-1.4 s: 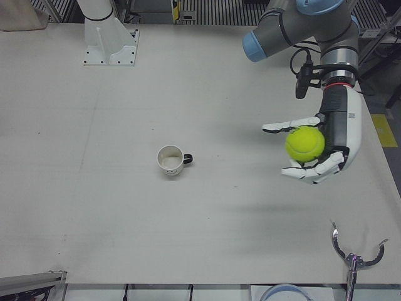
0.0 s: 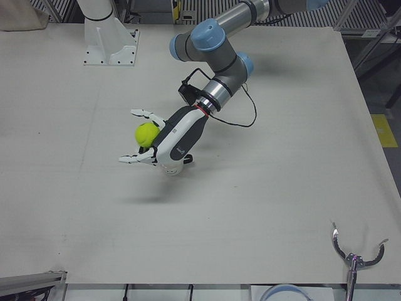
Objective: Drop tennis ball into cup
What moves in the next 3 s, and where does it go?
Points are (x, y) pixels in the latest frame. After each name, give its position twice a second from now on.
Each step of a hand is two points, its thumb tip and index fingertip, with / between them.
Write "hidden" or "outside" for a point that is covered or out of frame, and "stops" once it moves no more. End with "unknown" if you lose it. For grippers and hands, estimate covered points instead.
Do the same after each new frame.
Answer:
yellow tennis ball: (148, 135) (156, 145) (165, 154) (172, 162) stops
five-fingered robot hand: (132, 112)/(120, 160) (129, 111)/(121, 168) (126, 110)/(122, 176) (127, 108)/(130, 184) (155, 108)/(182, 195) (193, 110)/(246, 206) (218, 112)/(286, 212)

